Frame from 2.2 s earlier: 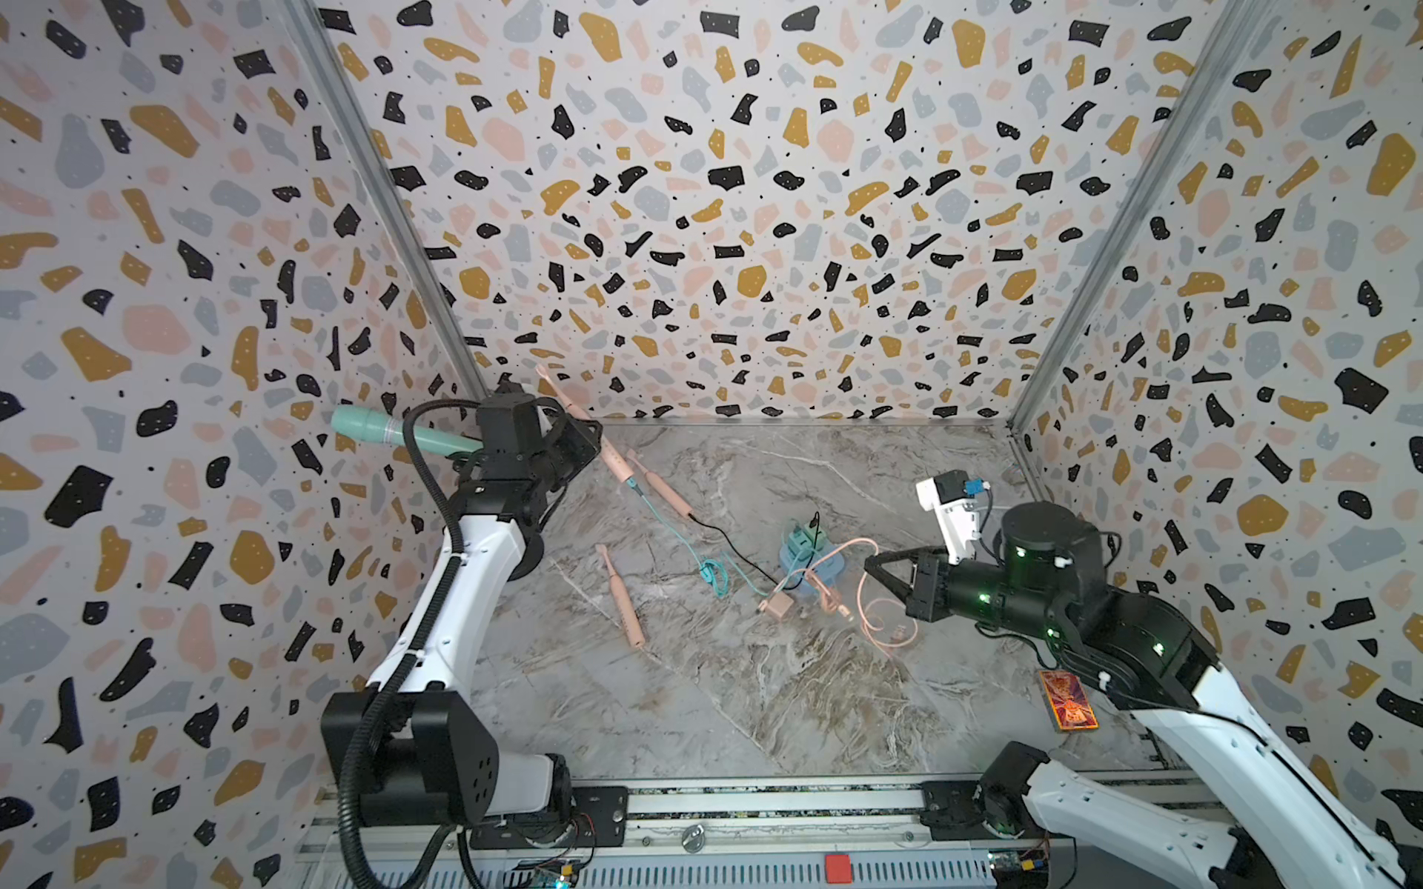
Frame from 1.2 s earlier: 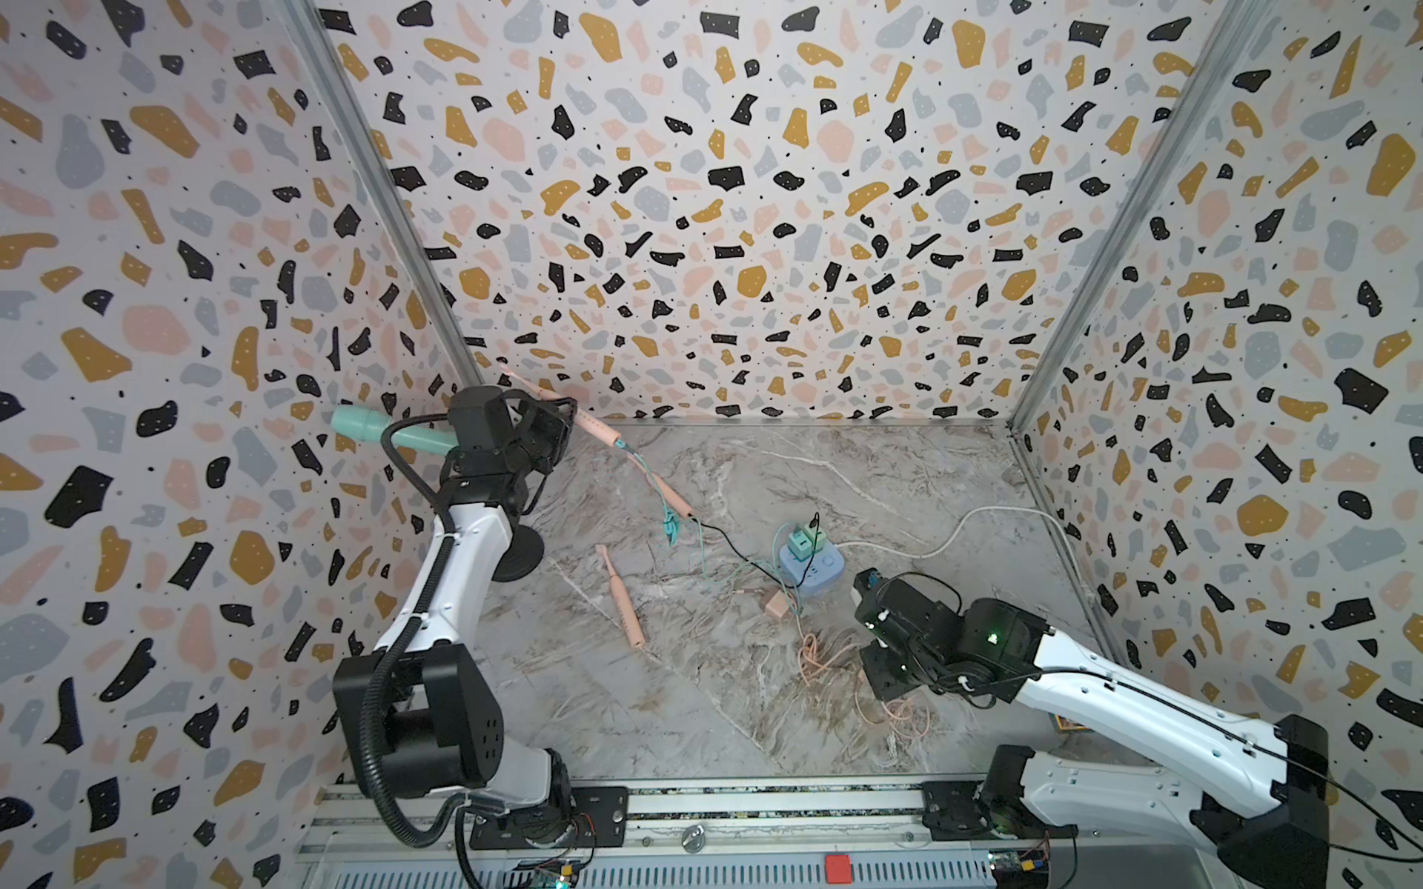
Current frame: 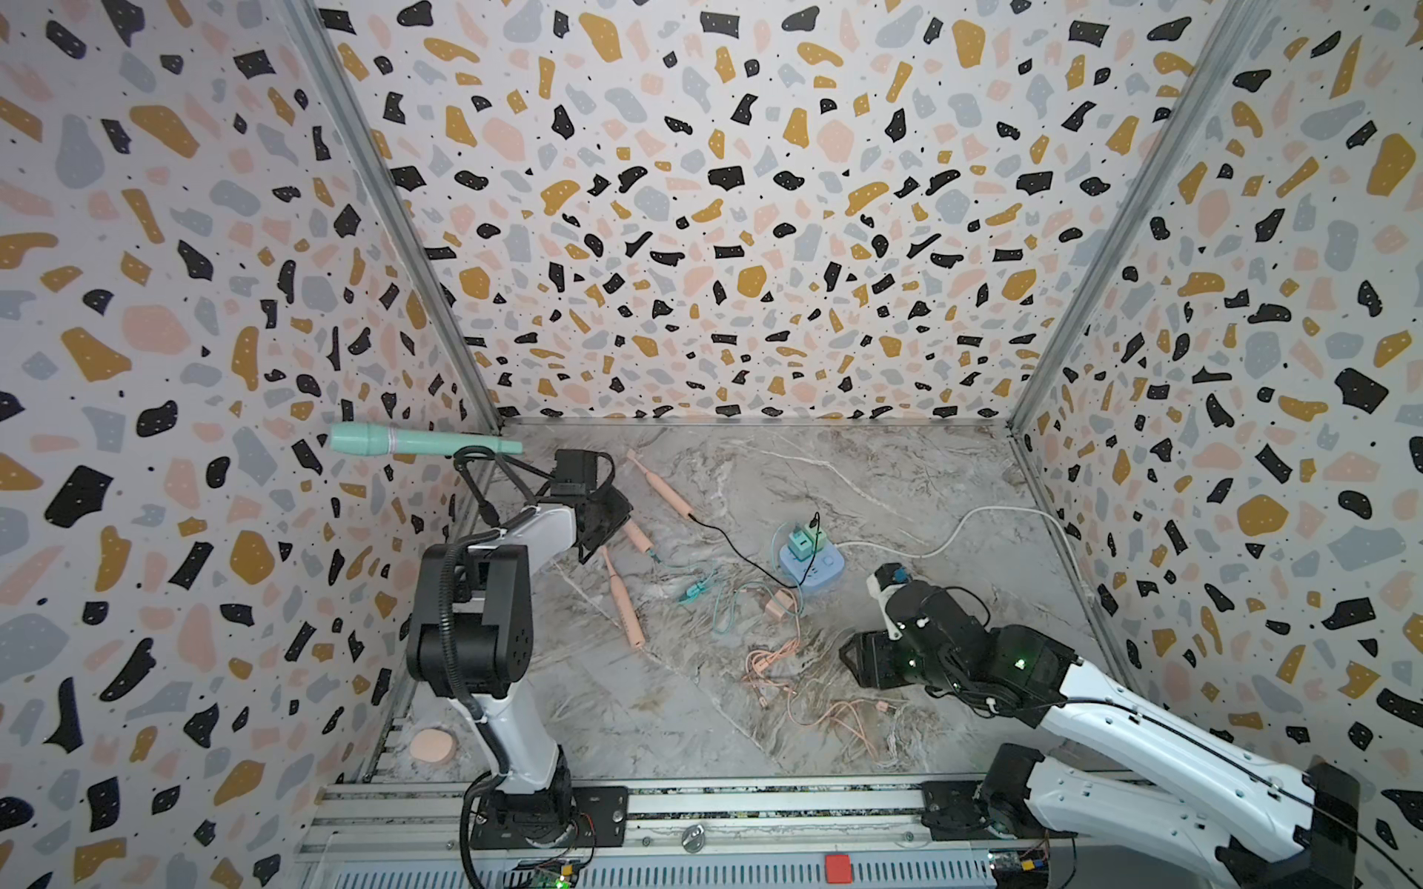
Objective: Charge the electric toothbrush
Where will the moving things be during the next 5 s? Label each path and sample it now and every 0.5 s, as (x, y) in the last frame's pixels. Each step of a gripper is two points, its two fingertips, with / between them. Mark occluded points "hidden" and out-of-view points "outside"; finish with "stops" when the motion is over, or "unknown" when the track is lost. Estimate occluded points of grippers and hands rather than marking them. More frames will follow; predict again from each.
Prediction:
teal charging cable: (694, 587) (707, 627) (709, 629) (709, 629) (709, 629) (709, 629) (709, 629) (709, 629) (709, 629) (709, 629) hidden
robot's left gripper: (618, 521)/(626, 513) (617, 532)/(628, 521) (605, 508)/(635, 481) (606, 515)/(641, 489) (600, 539)/(643, 512) (600, 540)/(644, 514) (626, 555)/(671, 532) (626, 570)/(672, 546) (638, 582)/(680, 556) (720, 608)/(753, 581) (752, 621)/(780, 600)
robot's right gripper: (842, 653)/(878, 648) (854, 665)/(892, 682) (855, 698)/(885, 726) (874, 651)/(890, 672) (859, 678)/(887, 703) (867, 675)/(884, 692) (856, 667)/(863, 673) (832, 653)/(850, 658) (839, 660)/(843, 661) (799, 627)/(802, 626) (774, 640)/(777, 638)

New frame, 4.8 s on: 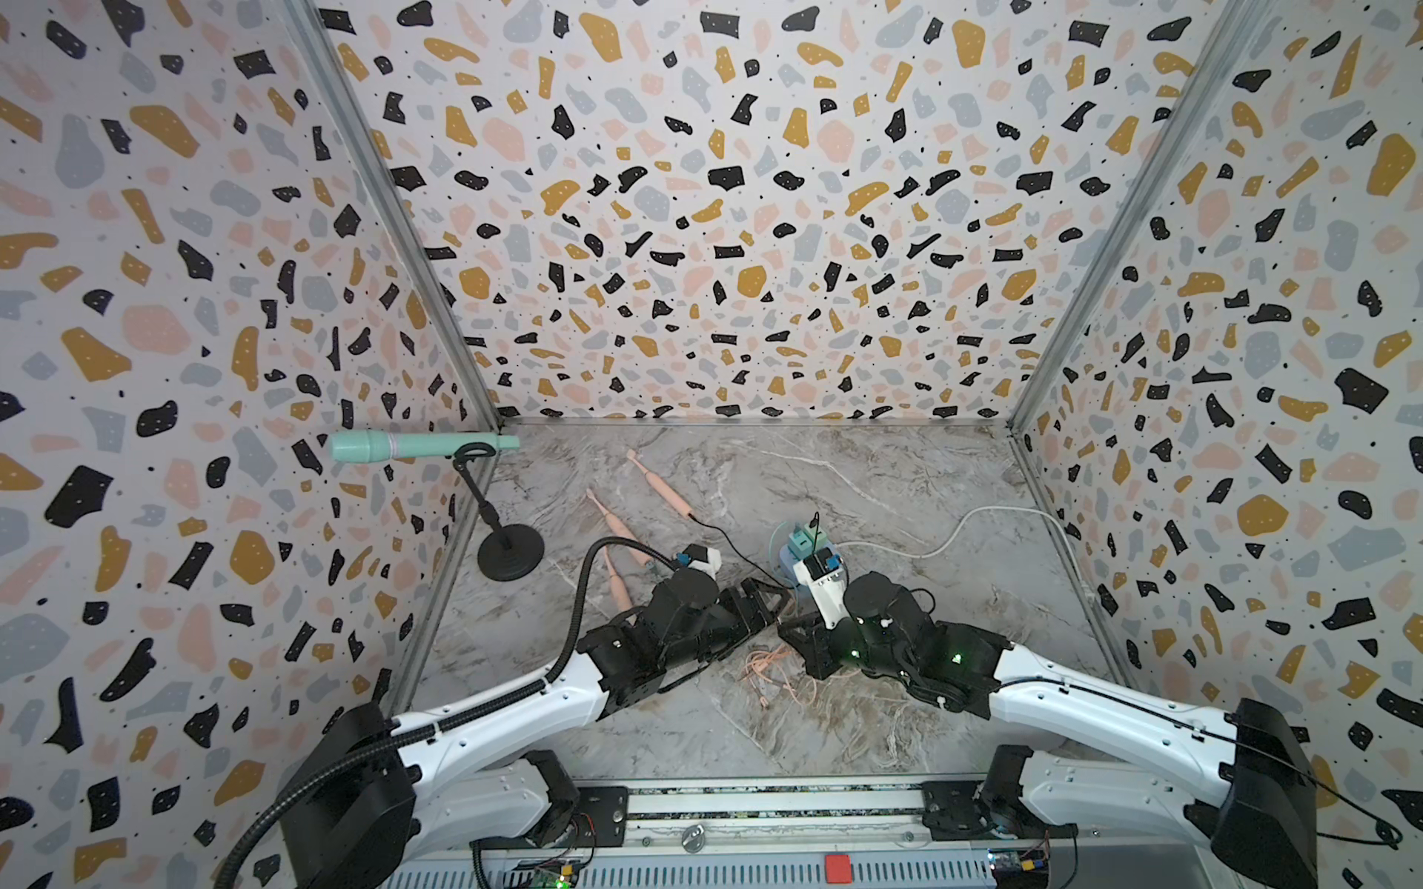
robot's left gripper: (752, 619)/(784, 594) (759, 625)/(781, 610) (769, 629)/(783, 621) (777, 629)/(785, 625) (783, 628)/(787, 626) (773, 621)/(777, 618) (773, 622)/(776, 618) (776, 621)/(778, 617) (775, 621)/(778, 617) (743, 622)/(773, 587) (752, 606)/(787, 576)
robot's right gripper: (780, 630)/(783, 629) (773, 637)/(776, 635) (774, 640)/(777, 638) (776, 643)/(779, 641) (781, 642)/(784, 640) (787, 671)/(810, 646) (786, 663)/(798, 644) (782, 650)/(792, 636) (777, 638)/(781, 633) (807, 624)/(810, 621) (862, 625)/(865, 623)

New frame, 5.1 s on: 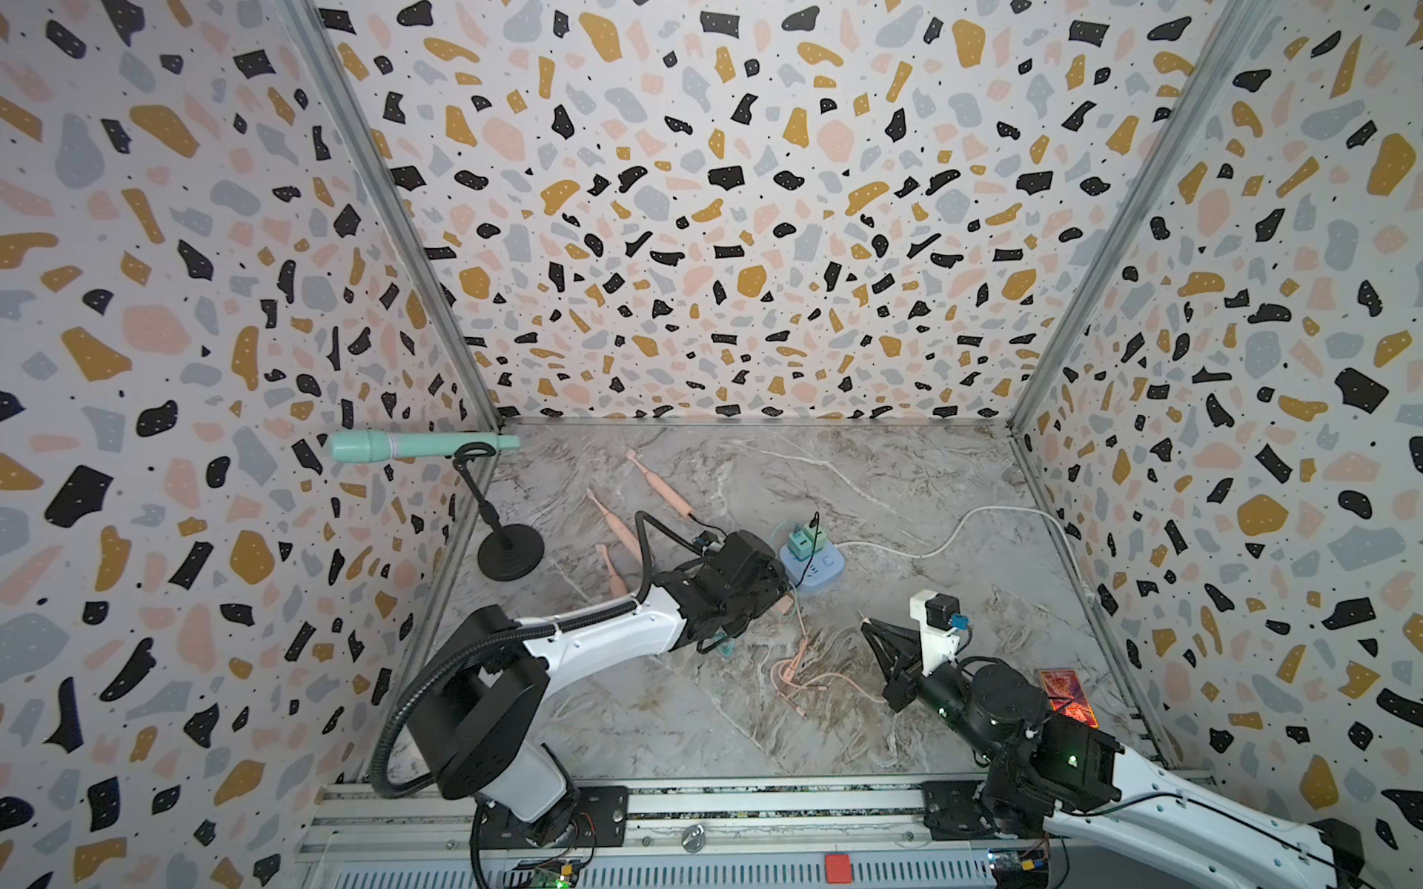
pink USB power adapter: (778, 602) hidden hidden (778, 602) hidden hidden hidden hidden (743, 622) stops
robot's left gripper: (752, 607)/(784, 578) (765, 637)/(783, 617) (761, 648)/(778, 630) (754, 630)/(777, 610) (750, 616)/(778, 593) (752, 611)/(782, 592) (751, 612)/(777, 599) (726, 624)/(756, 612) stops

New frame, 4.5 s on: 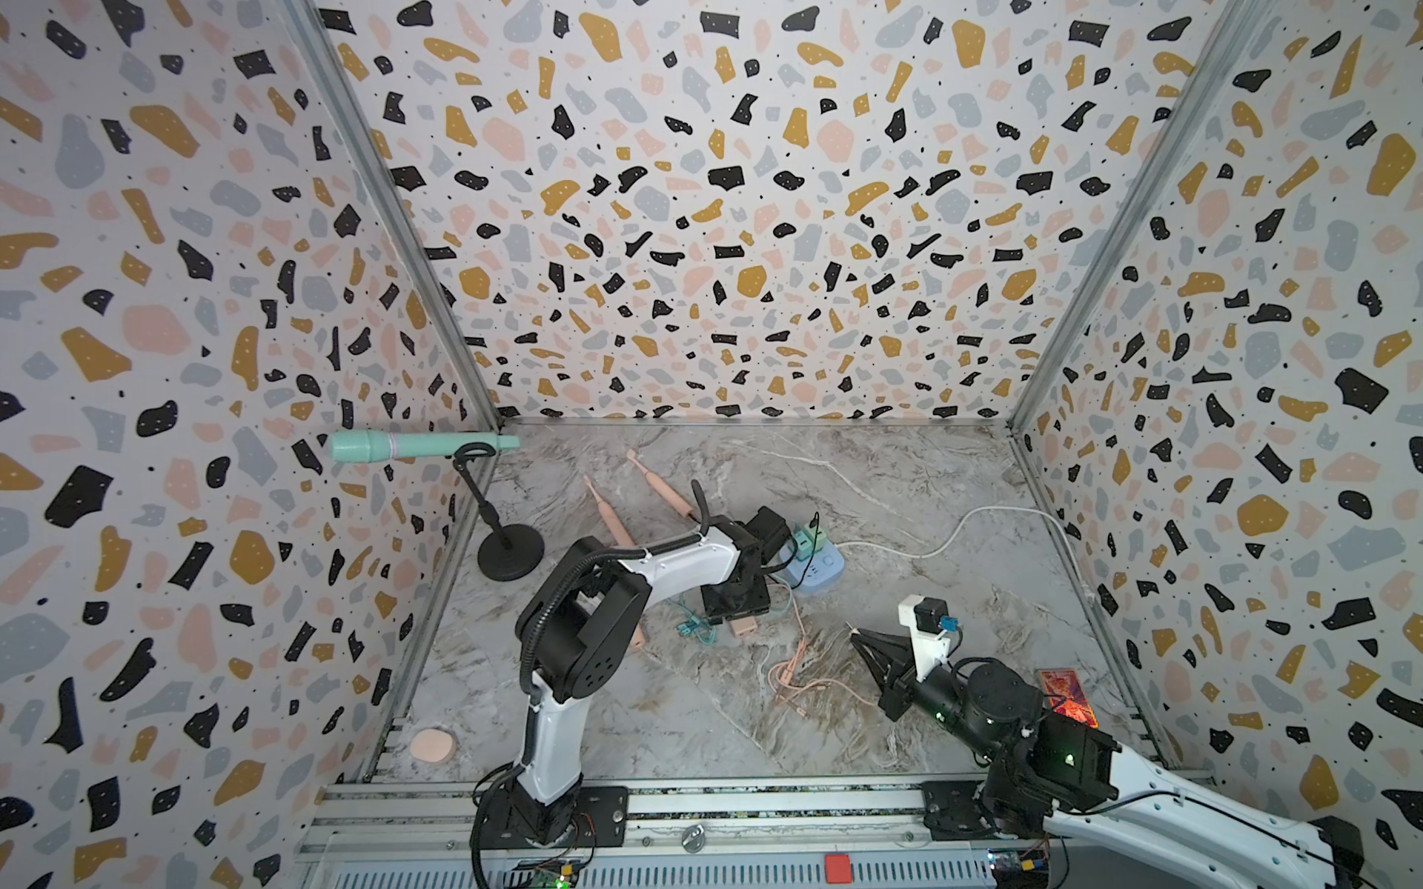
pink USB power adapter: (743, 625) (741, 625) (740, 626) (738, 627) (754, 602) (765, 573) (768, 580) (766, 589) (757, 607) (758, 618) (764, 627)
robot's left gripper: (722, 619)/(752, 612) (724, 620)/(750, 614) (726, 624)/(754, 620) (728, 624)/(749, 621) (744, 595)/(766, 591) (752, 571)/(767, 558) (761, 576)/(766, 564) (764, 583)/(763, 570) (751, 603)/(749, 584) (751, 610)/(753, 590) (749, 627)/(754, 606)
robot's right gripper: (852, 637)/(855, 635) (850, 638)/(853, 636) (850, 639)/(852, 636) (848, 641)/(851, 639) (839, 653)/(841, 651) (828, 667)/(829, 664) (818, 654)/(818, 652) (807, 634)/(806, 633) (810, 631)/(810, 631) (783, 628)/(785, 626) (787, 653)/(790, 650)

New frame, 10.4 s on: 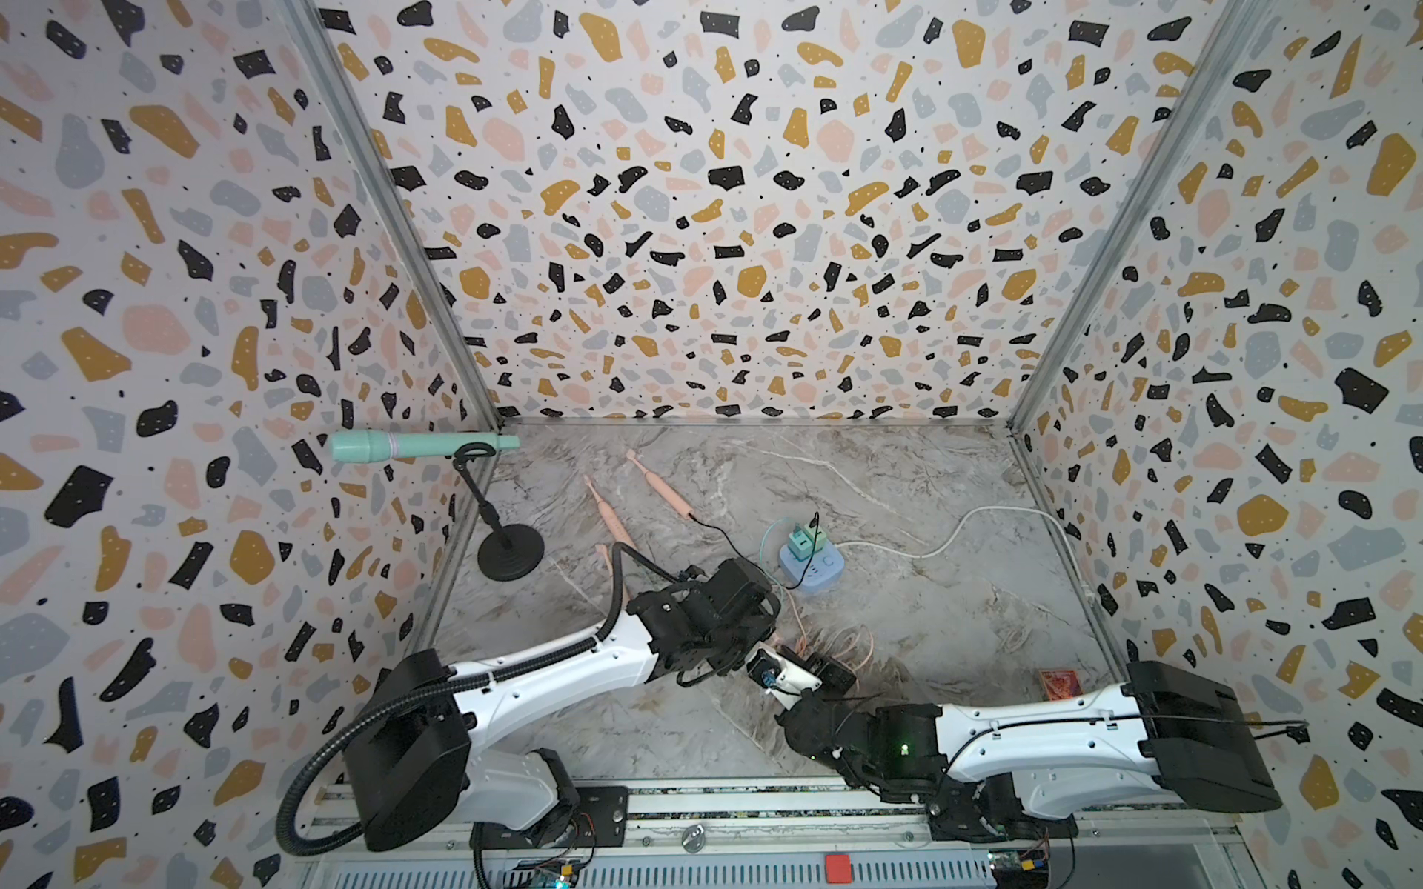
pink USB power adapter: hidden hidden hidden hidden hidden (774, 651) (772, 636) (770, 624) stops
robot's right gripper: (782, 650)/(784, 647) (790, 643)/(792, 640) (796, 641)/(799, 638) (792, 662)/(798, 655) (785, 685)/(811, 654) (804, 625)/(842, 598) (760, 660)/(785, 635) (763, 630)/(777, 621) stops

